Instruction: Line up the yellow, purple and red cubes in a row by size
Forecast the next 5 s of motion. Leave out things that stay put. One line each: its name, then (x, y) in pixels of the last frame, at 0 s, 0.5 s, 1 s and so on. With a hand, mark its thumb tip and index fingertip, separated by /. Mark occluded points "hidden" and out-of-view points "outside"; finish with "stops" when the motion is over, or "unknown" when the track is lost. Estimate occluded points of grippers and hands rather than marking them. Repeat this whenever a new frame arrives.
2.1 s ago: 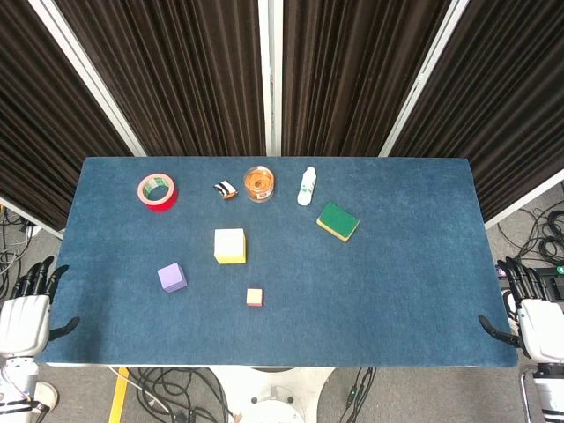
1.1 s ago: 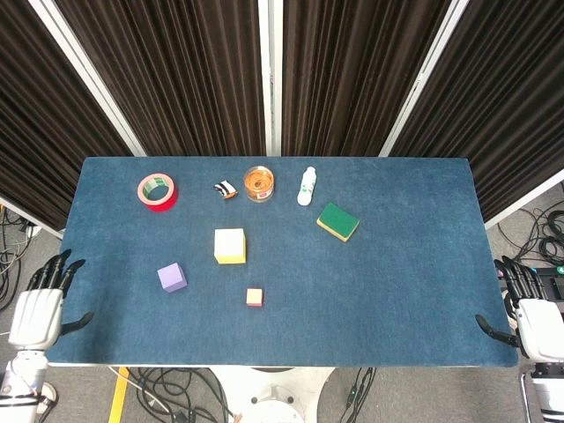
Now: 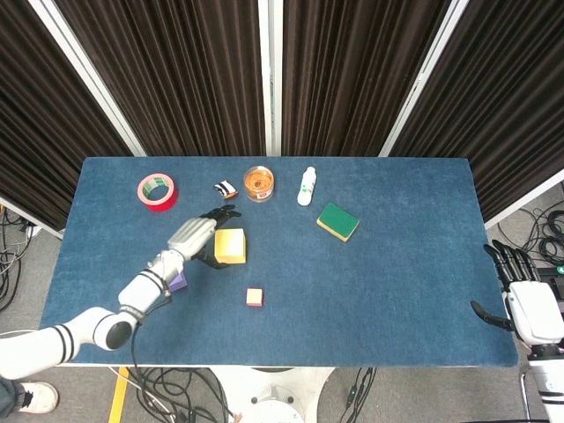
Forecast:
yellow cube: (230, 246) (230, 246) (234, 245) (271, 242) (282, 245) stops
purple cube: (172, 278) (172, 278) (172, 278) (172, 278) (172, 278) (172, 278) (172, 278) (172, 277) (195, 270) (237, 269) (271, 277)
left robot hand: (227, 265)/(241, 214) (236, 270)/(249, 223) (241, 258)/(246, 225) (275, 256)/(284, 222) (285, 260)/(299, 223) (251, 265)/(266, 216) (196, 281)/(206, 232) (177, 291)/(185, 252) (193, 284)/(202, 253) (233, 283)/(244, 253) (266, 290)/(281, 264)
right robot hand: (471, 301)/(485, 245) (473, 301)/(486, 245) (475, 301)/(488, 244) (480, 300)/(493, 244) (489, 303)/(505, 246) (482, 301)/(496, 244) (473, 299)/(485, 243) (471, 299)/(482, 243) (472, 299)/(484, 242) (476, 300)/(489, 243) (481, 303)/(495, 246)

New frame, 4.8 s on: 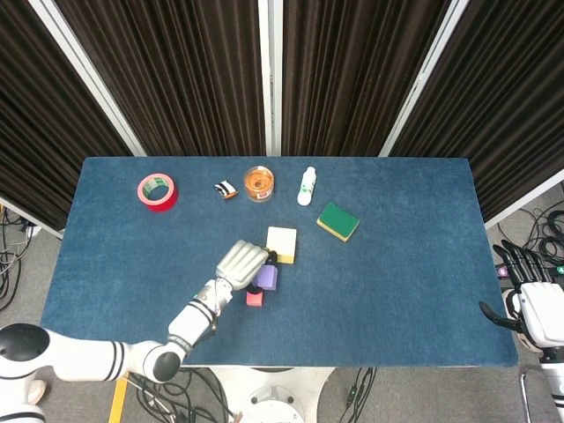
purple cube: (265, 277) (279, 278) (284, 283) (284, 283) (284, 283) (284, 283) (284, 283) hidden hidden hidden hidden
left robot hand: (261, 290)/(275, 263) (274, 291)/(289, 265) (279, 293)/(298, 262) (243, 266)/(259, 226) (163, 271)/(168, 230) (125, 279)/(125, 238) (118, 287)/(117, 246) (115, 288)/(112, 248) (113, 289)/(108, 248) stops
right robot hand: (480, 302)/(493, 245) (483, 304)/(497, 247) (486, 304)/(501, 247) (464, 304)/(466, 247) (387, 299)/(357, 257) (323, 294)/(288, 264) (286, 292)/(258, 268) (280, 293)/(248, 270) (278, 290)/(244, 265) (277, 282)/(244, 259) (276, 279)/(242, 256)

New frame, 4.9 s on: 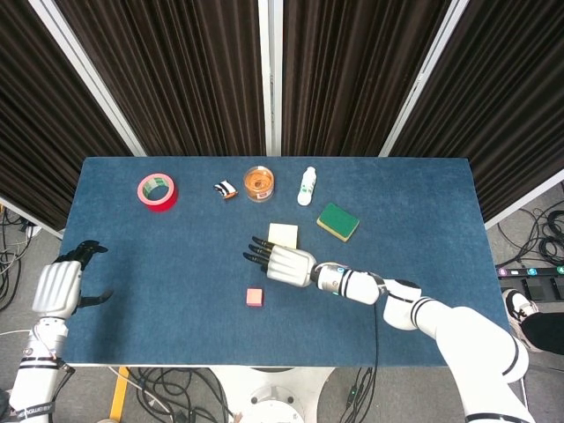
left robot hand: (112, 292)/(107, 250) (109, 291)/(104, 249) (106, 291)/(100, 250) (104, 293)/(97, 252) stops
right robot hand: (277, 278)/(243, 255) (272, 284)/(237, 259) (263, 294)/(229, 271) (253, 305)/(220, 285) (251, 304)/(219, 284) (255, 300)/(222, 279) (269, 293)/(236, 271) (277, 289)/(245, 266) (278, 289)/(244, 265) (278, 288)/(245, 264) (278, 286)/(245, 260)

